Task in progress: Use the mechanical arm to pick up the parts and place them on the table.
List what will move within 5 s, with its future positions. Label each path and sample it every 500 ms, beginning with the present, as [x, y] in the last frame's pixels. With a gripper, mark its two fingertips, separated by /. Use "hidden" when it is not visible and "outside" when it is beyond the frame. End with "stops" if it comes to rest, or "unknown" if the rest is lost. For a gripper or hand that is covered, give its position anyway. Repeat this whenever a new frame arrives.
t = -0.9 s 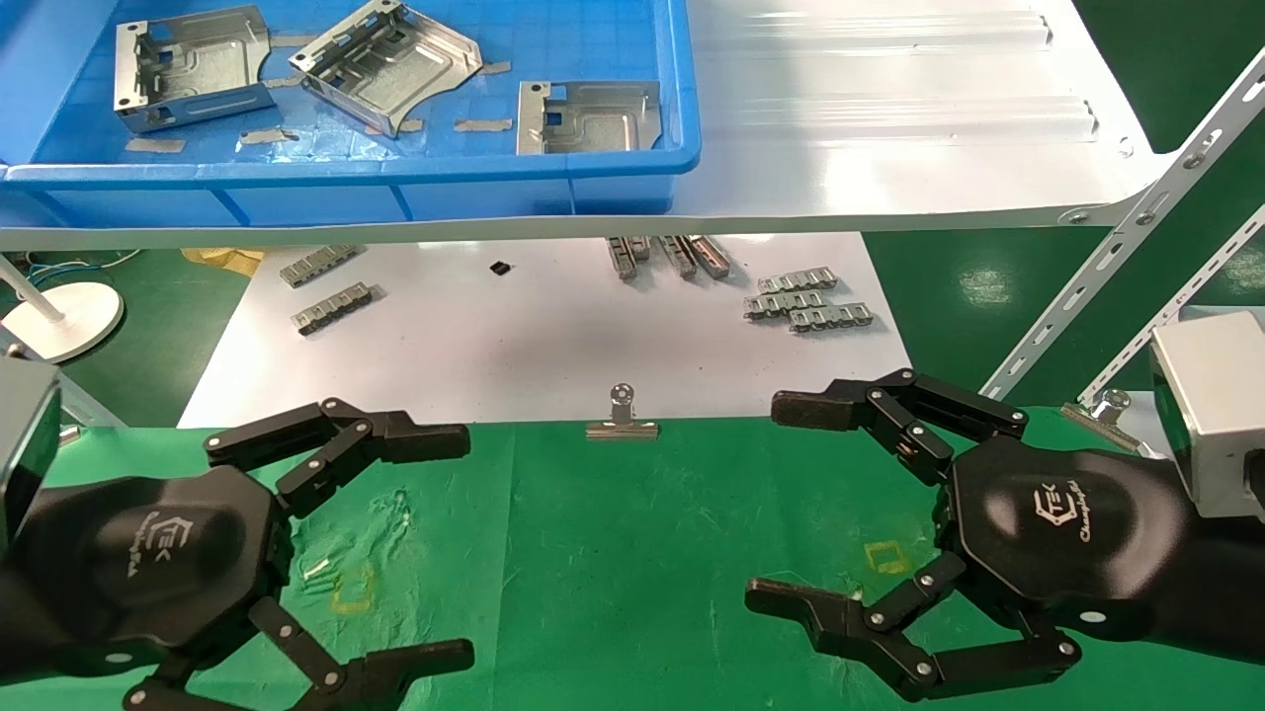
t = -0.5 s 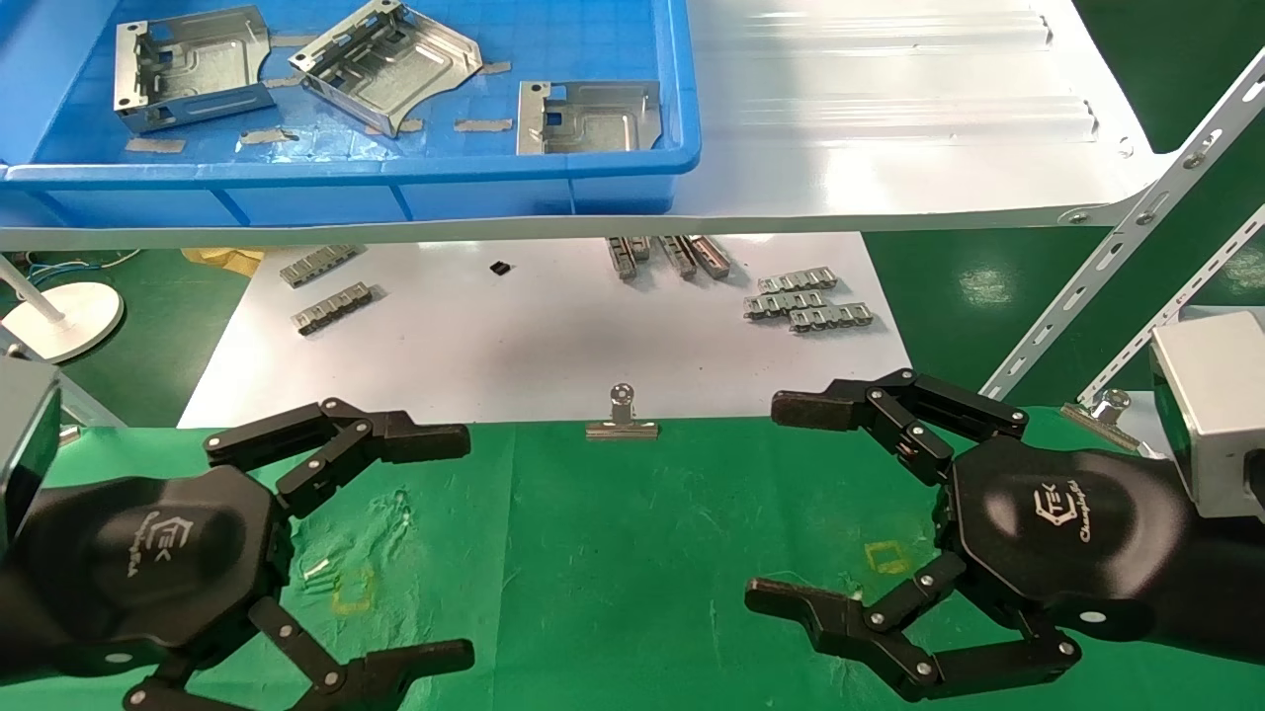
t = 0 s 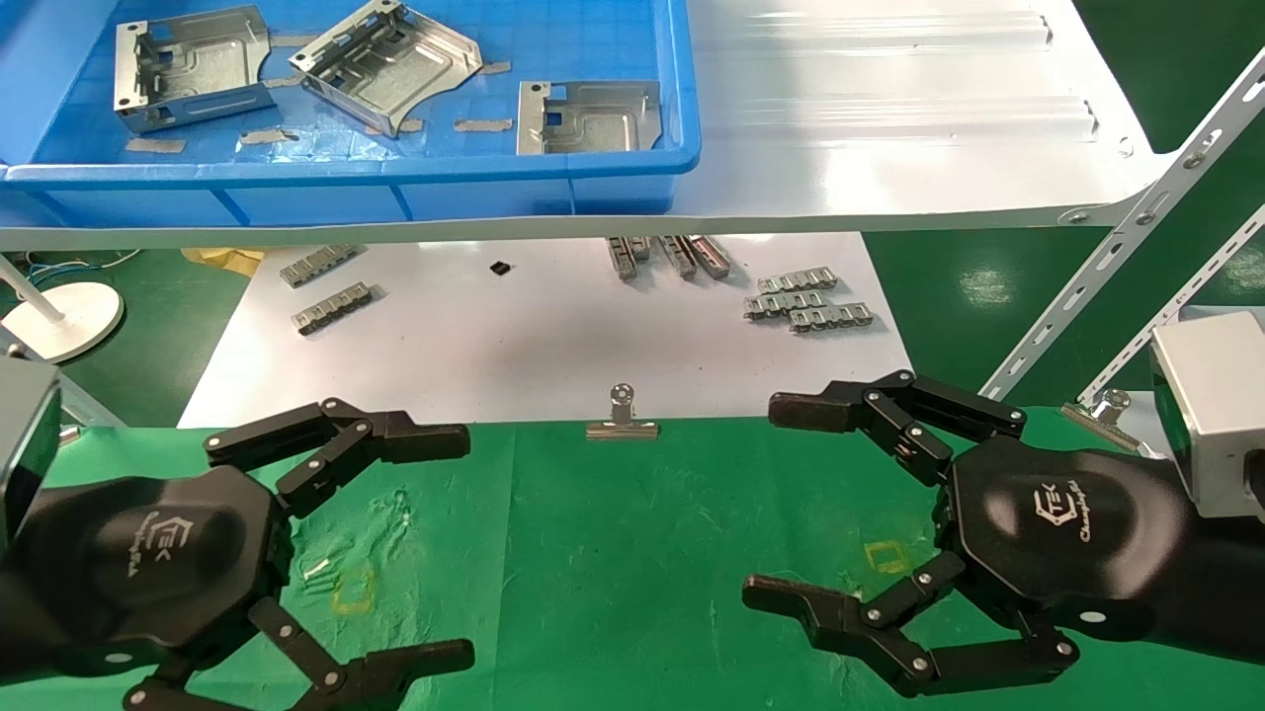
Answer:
silver sheet-metal bracket: [387, 65] [387, 65] [387, 65] [387, 65] [387, 65] [387, 65] [387, 65] [387, 65] [387, 65] [387, 76] [387, 103]
left gripper: [468, 440]/[472, 654] [468, 440]/[472, 654] [468, 440]/[472, 654] [468, 440]/[472, 654] [463, 369]/[473, 567] [416, 42]/[459, 134] [413, 30]/[412, 42] [383, 41]/[377, 53] [376, 40]/[371, 52] [380, 39]/[378, 52] [392, 44]/[393, 58]
right gripper: [769, 409]/[743, 591] [749, 427]/[728, 559] [733, 457]/[722, 517] [728, 477]/[725, 495] [727, 480]/[725, 492] [727, 480]/[725, 492] [727, 480]/[725, 492] [727, 480]/[725, 492] [727, 480]/[725, 492] [728, 476]/[724, 495] [729, 467]/[722, 505]

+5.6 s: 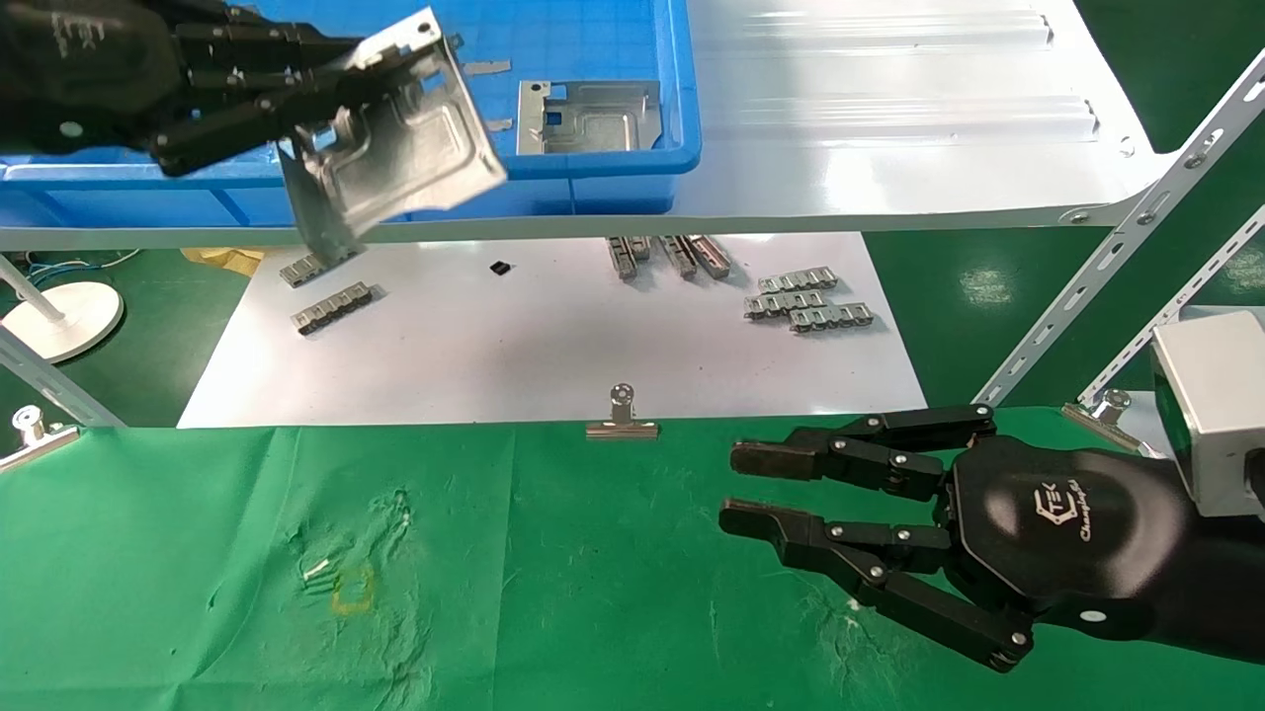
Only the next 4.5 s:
silver sheet-metal bracket: [387, 136] [355, 495] [322, 608] [323, 592] [332, 585] stops
left gripper: [405, 49]/[411, 65] [386, 412]/[384, 440] [356, 532]/[352, 561] [353, 491]/[350, 532] [350, 392]/[364, 465] [332, 338]/[360, 444] [362, 340]/[389, 458] [401, 352]/[427, 484] [432, 388]/[448, 554] [462, 425]/[468, 624]
right gripper: [731, 456]/[719, 515] [752, 427]/[731, 561] [768, 411]/[743, 588] stops

